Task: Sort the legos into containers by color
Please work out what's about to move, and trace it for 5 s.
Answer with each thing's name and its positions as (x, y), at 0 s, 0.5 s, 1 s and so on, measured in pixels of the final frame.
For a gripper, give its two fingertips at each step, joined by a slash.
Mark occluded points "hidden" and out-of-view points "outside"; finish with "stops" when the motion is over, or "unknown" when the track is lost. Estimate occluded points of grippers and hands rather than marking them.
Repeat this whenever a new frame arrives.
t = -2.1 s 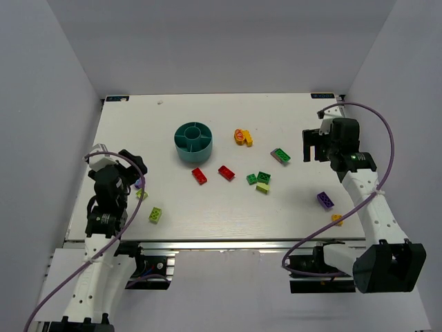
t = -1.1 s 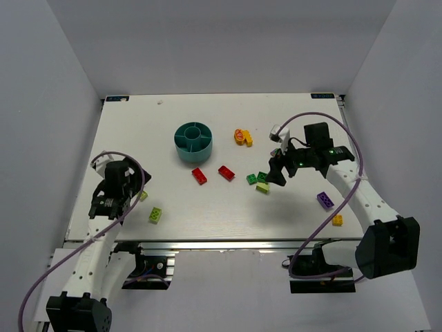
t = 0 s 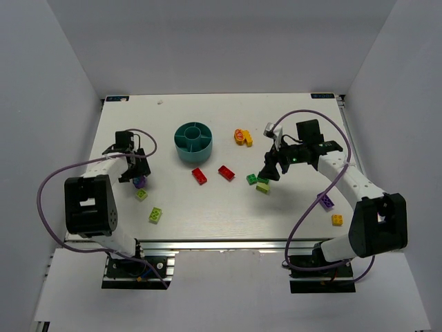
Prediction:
rounded light purple lego: (139, 181) (138, 182) (149, 169) (164, 150) (180, 131) (182, 133) (182, 134) (183, 138) (184, 146) stops
robot's left gripper: (129, 180)/(145, 175) (130, 180)/(143, 177) (135, 177)/(145, 174) (170, 135)/(179, 132) (178, 126)/(186, 125) (180, 132)/(188, 132) (177, 132)/(185, 133) (178, 133)/(186, 133) (176, 133)/(187, 133) (169, 123)/(171, 122) (149, 155)/(161, 147)
robot's right gripper: (258, 175)/(264, 162) (258, 173)/(264, 161) (258, 173)/(264, 160) (260, 168)/(262, 164) (259, 168)/(261, 164) (259, 168)/(262, 163) (260, 168)/(263, 163) (260, 168)/(263, 162) (260, 168)/(264, 161) (261, 168)/(267, 158) (273, 150)/(286, 139)

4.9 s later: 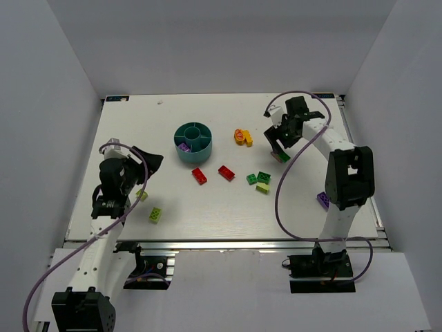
flat green lego plate: (282, 155) (282, 155) (282, 155) (263, 147) (249, 144) (244, 142) (241, 143) (237, 145) (236, 142) (239, 134) (238, 130)
purple lego with orange pattern: (279, 158) (279, 158) (278, 157) (256, 146) (241, 142) (236, 140) (232, 141) (229, 143) (218, 143) (201, 139) (185, 143)
robot's left gripper: (150, 165)/(161, 156) (153, 168)/(163, 159) (156, 168)/(166, 159) (181, 158)/(188, 152) (203, 145)/(208, 141) (215, 141)/(222, 145) (219, 138)/(226, 143) (225, 138)/(229, 143) (226, 140)/(228, 142) (196, 136)/(199, 138) (175, 141)/(182, 141)
robot's right gripper: (275, 152)/(287, 142) (275, 158)/(285, 149) (277, 156)/(281, 152) (261, 138)/(263, 132) (245, 145)/(244, 138) (240, 137)/(238, 134) (237, 140)/(235, 137) (232, 142)/(230, 140) (232, 143)/(230, 140) (236, 130)/(234, 126) (234, 129)/(236, 124)

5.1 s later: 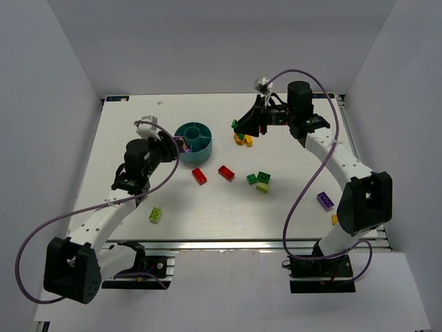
flat green lego plate: (238, 129) (238, 129) (238, 129) (239, 129) (237, 131) (221, 135) (208, 128) (203, 123) (203, 127) (203, 128) (203, 134)
robot's left gripper: (175, 141)/(182, 141) (173, 136)/(180, 136) (175, 132)/(181, 132) (176, 134)/(183, 134) (173, 131)/(183, 131) (156, 134)/(167, 133) (140, 155)/(150, 150) (140, 162)/(150, 157) stops
robot's right gripper: (234, 129)/(236, 123) (235, 128)/(237, 122) (235, 128)/(237, 122) (236, 129)/(238, 124) (234, 131)/(236, 125) (216, 134)/(218, 129) (204, 126)/(206, 120) (199, 123)/(202, 117) (199, 125)/(202, 120) stops

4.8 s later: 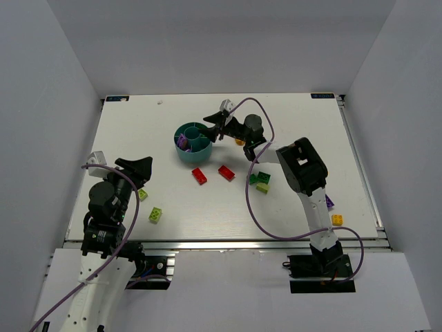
dark purple rectangular lego: (325, 201) (325, 201) (325, 201) (325, 201) (325, 201) (326, 201) (320, 187) (274, 161) (205, 141) (184, 139) (183, 140)
robot's left gripper: (141, 162)/(150, 156) (143, 161)/(149, 157) (145, 168)/(159, 159) (159, 173)/(171, 166) (165, 175)/(172, 170) (167, 174)/(174, 169) (167, 173)/(174, 168) (166, 172)/(173, 167) (166, 169)/(173, 164) (163, 161)/(169, 155) (161, 167)/(167, 160)
robot's right gripper: (198, 129)/(204, 118) (203, 124)/(207, 118) (238, 130)/(247, 115) (297, 177)/(309, 167) (315, 196)/(330, 185) (317, 199)/(330, 192) (318, 197)/(327, 191) (316, 189)/(321, 186) (251, 144)/(253, 138) (192, 137)/(193, 129) (177, 135)/(180, 127)

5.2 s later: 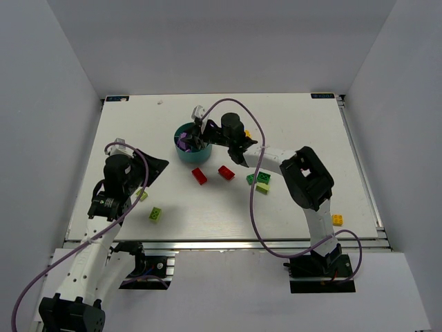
robot's left gripper: (161, 168)/(167, 161) (161, 168)/(167, 162) (162, 168)/(167, 162) (154, 172)/(167, 160) (145, 192)/(160, 179) (136, 192)/(149, 182) (132, 195)/(142, 186) (137, 199)/(145, 192) (146, 183)/(152, 177) (190, 139)/(198, 139) (196, 133)/(204, 135)
robot's right gripper: (181, 138)/(184, 131) (182, 139)/(185, 132) (181, 143)/(187, 131) (185, 139)/(191, 124) (235, 138)/(243, 125) (244, 149)/(252, 138) (246, 148)/(254, 137) (248, 148)/(256, 138) (249, 148)/(258, 138) (250, 148)/(259, 138) (252, 147)/(261, 137)

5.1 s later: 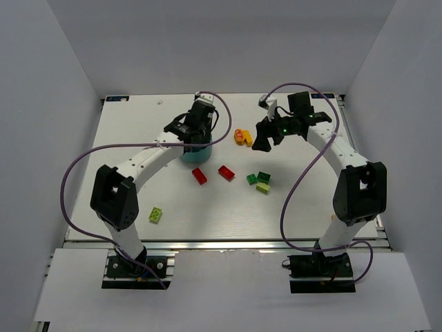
dark green lego brick: (263, 178) (263, 178) (263, 178) (263, 178) (263, 178) (263, 178) (263, 178) (263, 178) (261, 170) (251, 157) (222, 144)
robot's left gripper: (196, 133)/(204, 134) (198, 138)/(206, 140) (196, 138)/(204, 140) (195, 136)/(206, 139) (179, 130)/(191, 127) (154, 171)/(170, 160) (151, 182)/(166, 170) (151, 184)/(166, 171) (151, 186)/(166, 173) (151, 187)/(166, 174) (153, 192)/(168, 179)
robot's right gripper: (252, 147)/(262, 137) (254, 147)/(263, 136) (255, 146)/(264, 136) (255, 147)/(265, 136) (261, 154)/(266, 148) (258, 174)/(267, 161) (261, 182)/(268, 170) (259, 181)/(265, 170) (261, 180)/(264, 174) (235, 142)/(238, 136) (214, 144)/(218, 138)

